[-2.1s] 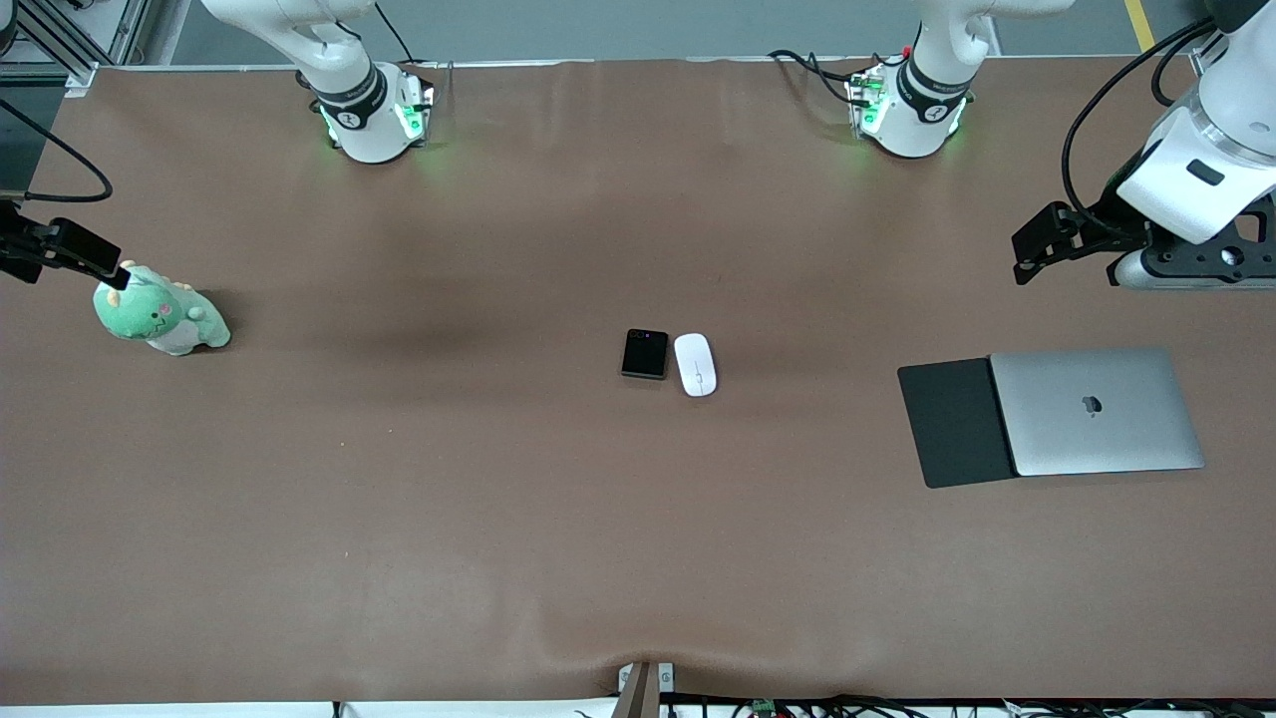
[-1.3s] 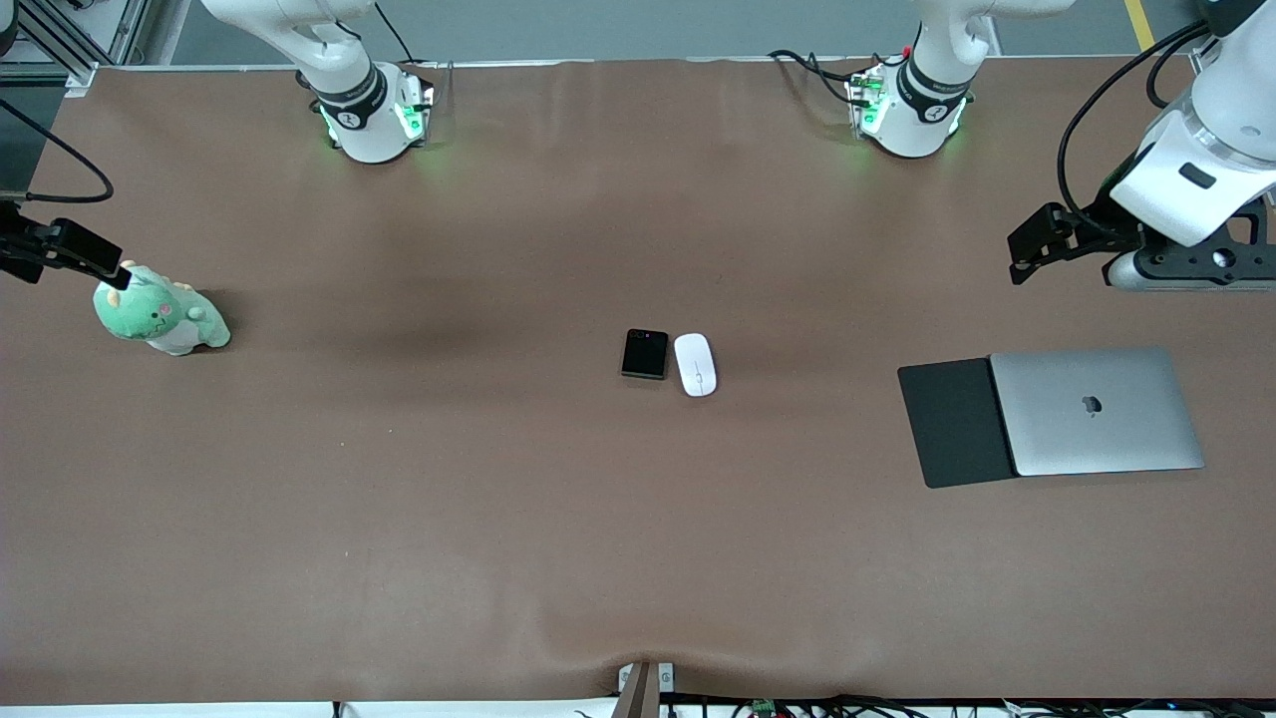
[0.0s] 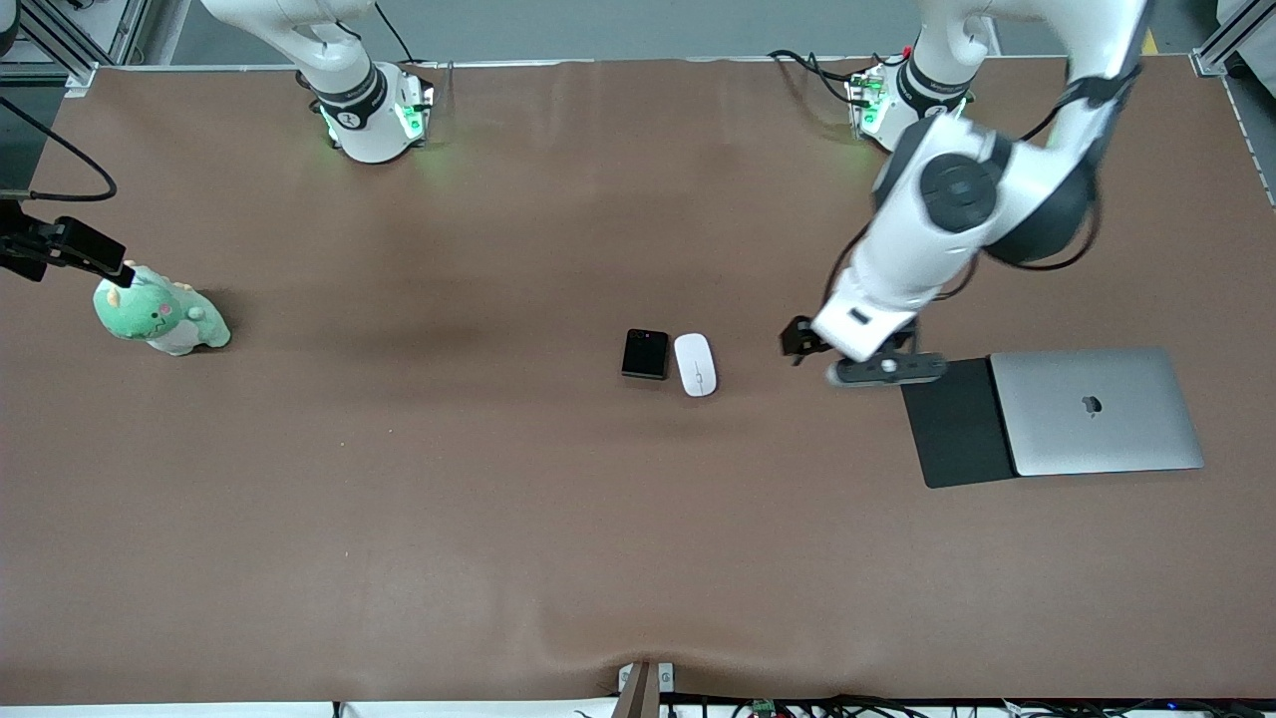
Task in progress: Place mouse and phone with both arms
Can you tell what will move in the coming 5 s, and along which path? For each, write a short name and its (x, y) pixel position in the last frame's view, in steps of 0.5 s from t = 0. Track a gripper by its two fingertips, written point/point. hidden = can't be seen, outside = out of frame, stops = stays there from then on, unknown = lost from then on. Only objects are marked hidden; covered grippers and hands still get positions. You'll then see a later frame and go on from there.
white computer mouse: (696, 365) (696, 365) (696, 365) hidden hidden hidden hidden hidden (826, 383) (893, 388) (927, 394)
robot's left gripper: (797, 359)/(859, 355) (731, 369)/(788, 362) (697, 368)/(750, 363) (672, 367)/(723, 362) (674, 367)/(724, 362) (677, 368)/(726, 363) (696, 379)/(726, 375) (739, 400)/(771, 393) (820, 401)/(854, 396) (884, 409)/(918, 405) (932, 413)/(966, 410)
robot's right gripper: (47, 274)/(128, 280) (49, 278)/(129, 283) (49, 281)/(129, 286) (49, 281)/(130, 286) (50, 282)/(130, 287) (50, 282)/(130, 287) (51, 281)/(130, 287) (59, 283)/(139, 286) (238, 308)/(315, 296) (449, 339)/(514, 334) (580, 356)/(634, 356)

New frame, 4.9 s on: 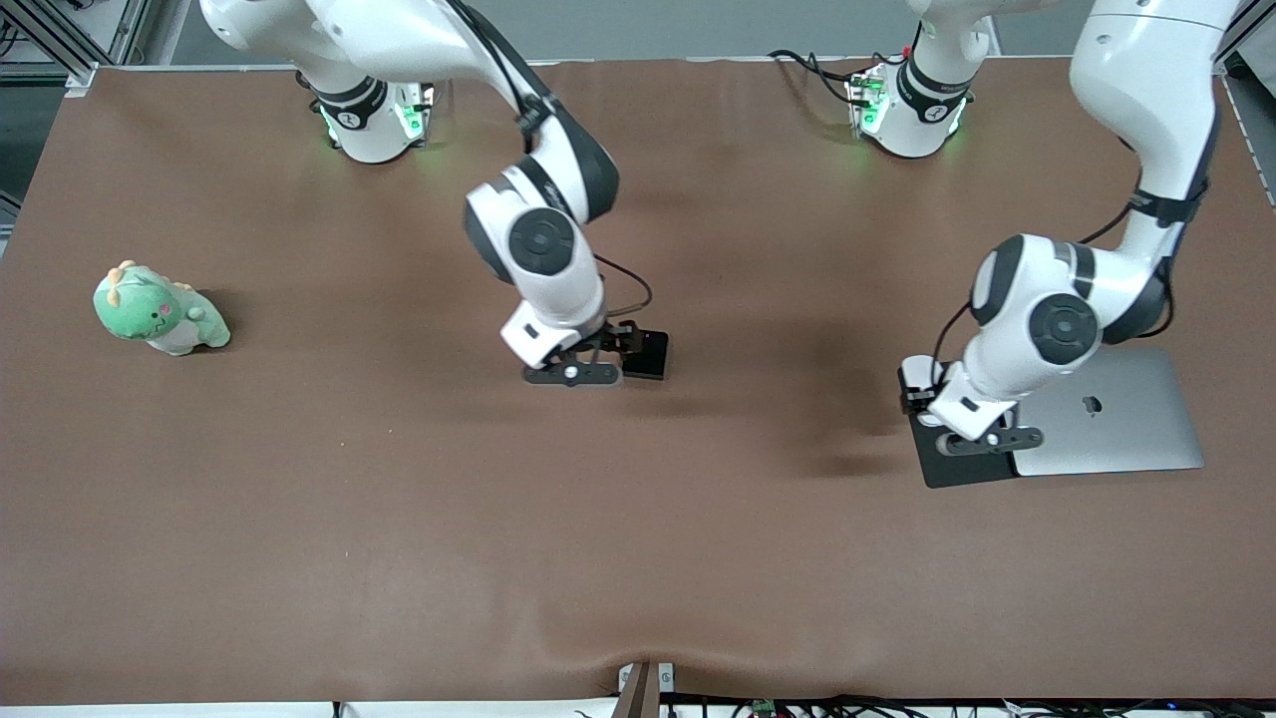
white computer mouse: (923, 391) (938, 402) (950, 409) stops
robot's left gripper: (912, 411)/(947, 408) (938, 423)/(971, 421) (940, 430)/(972, 429) (943, 430)/(977, 430) (947, 437)/(1001, 437) (940, 432)/(1001, 434) (932, 390)/(1000, 391) (949, 329)/(1025, 333) (956, 291)/(1037, 296) (954, 268)/(1034, 274) (955, 268)/(1034, 274)
robot's right gripper: (564, 354)/(620, 353) (602, 362)/(654, 362) (616, 351)/(667, 352) (624, 350)/(673, 350) (627, 351)/(671, 352) (624, 357)/(666, 359) (535, 360)/(584, 367) (403, 377)/(455, 384) (320, 385)/(372, 388) (262, 379)/(310, 377) (210, 356)/(255, 351)

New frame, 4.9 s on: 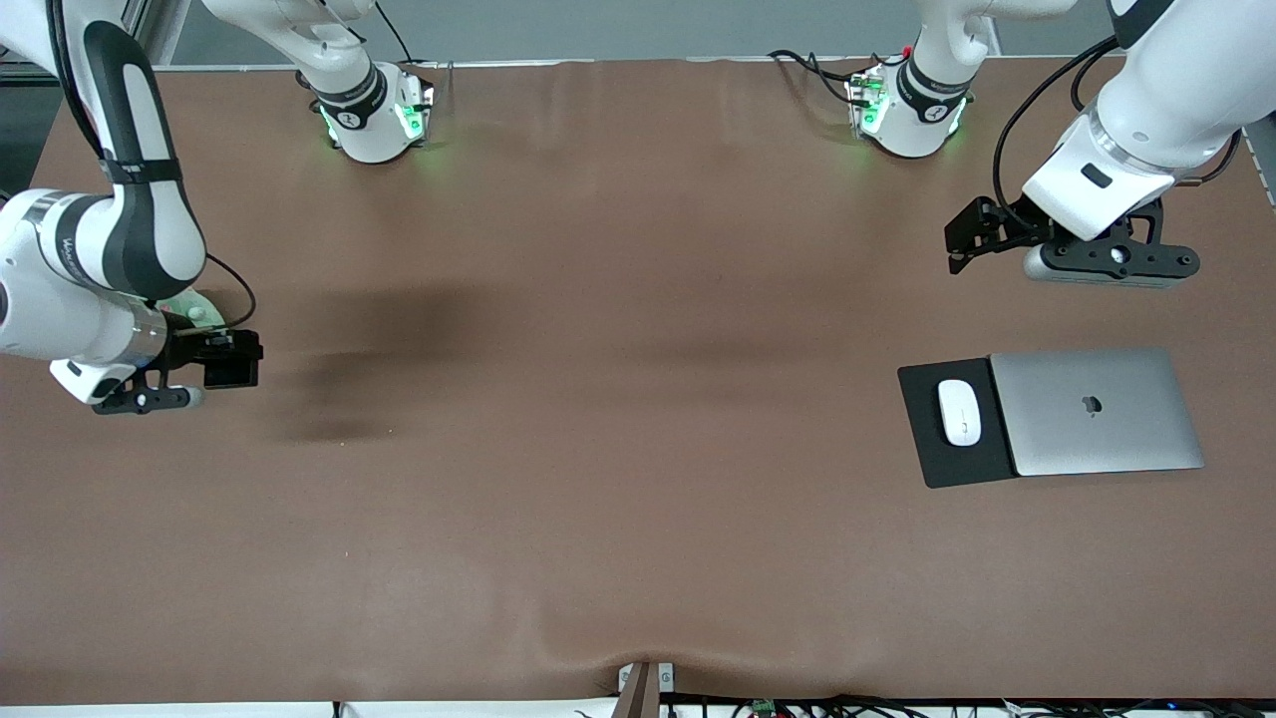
small black phone: hidden (237, 347) (253, 339) (266, 337) (275, 335) stops
robot's left gripper: (954, 268)/(1034, 274) (956, 265)/(1035, 271) (962, 266)/(1041, 271) (979, 269)/(1058, 272) (997, 272)/(1077, 273) (1007, 274)/(1088, 274) (1005, 273)/(1087, 274) (1006, 273)/(1087, 274) (1009, 273)/(1091, 273) (1011, 270)/(1094, 271) (1028, 269)/(1113, 271)
robot's right gripper: (212, 358)/(258, 353) (222, 346)/(264, 341) (234, 338)/(275, 334) (250, 328)/(289, 326) (257, 330)/(296, 329) (251, 329)/(298, 328) (212, 333)/(265, 327) (132, 325)/(198, 324) (97, 299)/(169, 305) (49, 276)/(129, 281) (40, 278)/(121, 284)

